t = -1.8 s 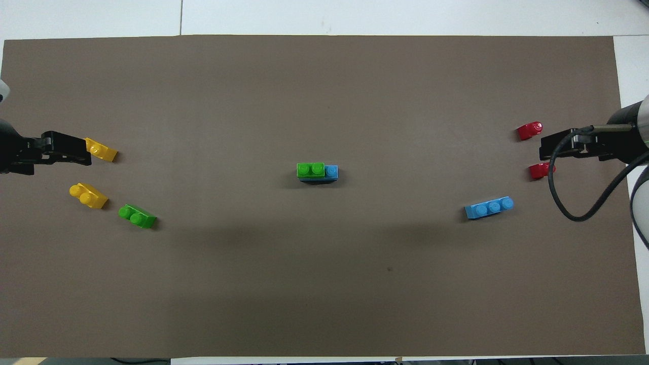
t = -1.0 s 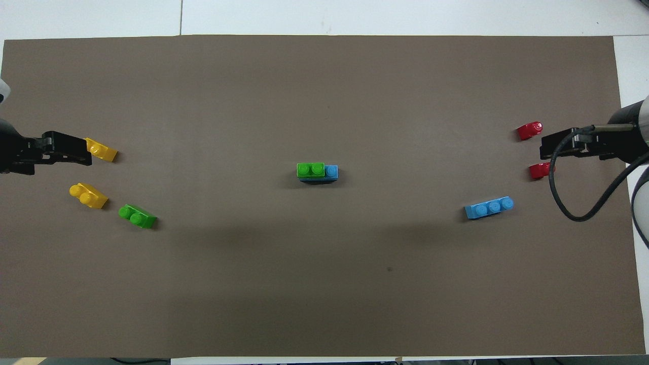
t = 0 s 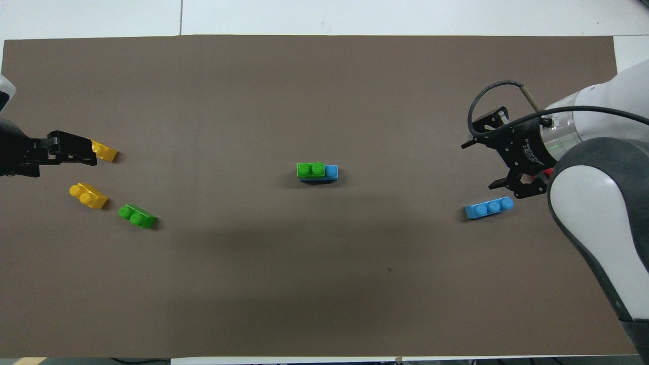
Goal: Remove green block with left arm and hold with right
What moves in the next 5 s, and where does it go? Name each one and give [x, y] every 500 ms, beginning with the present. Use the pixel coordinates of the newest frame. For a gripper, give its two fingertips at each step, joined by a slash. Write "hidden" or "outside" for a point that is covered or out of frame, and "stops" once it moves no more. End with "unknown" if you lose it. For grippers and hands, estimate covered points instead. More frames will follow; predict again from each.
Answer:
robot's left gripper: [89, 158]/[35, 169] [155, 147]/[110, 175] [236, 159]/[218, 206] [277, 164]/[274, 210] [294, 164]/[297, 205] [296, 160]/[302, 198] [299, 159]/[305, 196] [300, 158]/[307, 194] [300, 155]/[307, 191] [302, 163]/[305, 180] [301, 164]/[304, 178]
robot's right gripper: [494, 182]/[468, 146] [433, 176]/[423, 137] [391, 179]/[385, 143] [358, 190]/[354, 154] [338, 195]/[336, 162] [336, 195]/[334, 162] [333, 196]/[331, 164] [330, 187]/[329, 172] [331, 182]/[331, 169] stops

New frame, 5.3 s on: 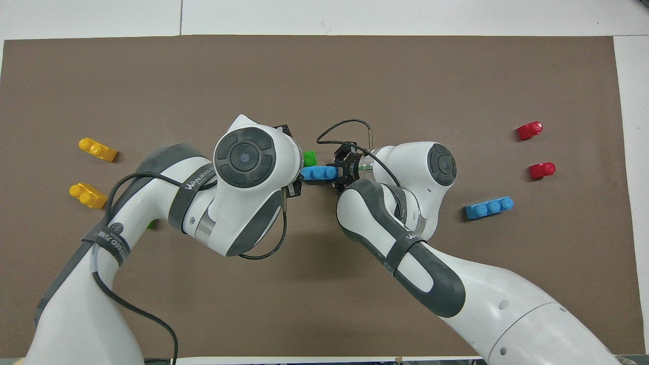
green block: [302, 159] [256, 153] [185, 152] [157, 161] [146, 164] stops
long blue block: [319, 173] [318, 173] [370, 140] [435, 130] [486, 152] [482, 155] [478, 153] stops
robot's left gripper: [291, 153]/[294, 168] [244, 145]/[245, 161] [176, 138]/[172, 153] [149, 150]/[142, 163] [143, 151]/[136, 162] [145, 153]/[136, 163] [146, 148]/[127, 168] [140, 133]/[111, 156] [117, 133]/[75, 147] [94, 152]/[44, 160] [85, 159]/[30, 164]
robot's right gripper: [330, 179]/[330, 166] [330, 179]/[330, 166] [373, 150]/[372, 137] [459, 141]/[457, 127] [491, 158]/[489, 145] [488, 160]/[486, 147] [482, 158]/[480, 145] [487, 166]/[482, 137] [505, 154]/[495, 118] [537, 140]/[512, 105] [583, 164]/[532, 149]

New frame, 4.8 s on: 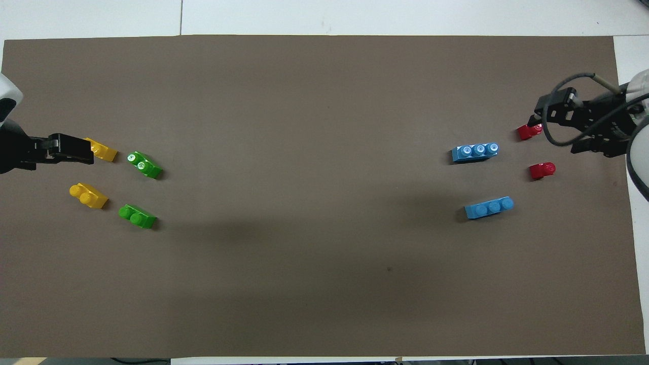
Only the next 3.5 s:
robot's right gripper: [572, 147]/[531, 123] [579, 169]/[522, 160] [604, 155]/[547, 149] [607, 155]/[551, 148] [618, 154]/[562, 149] [620, 153]/[564, 152] stops

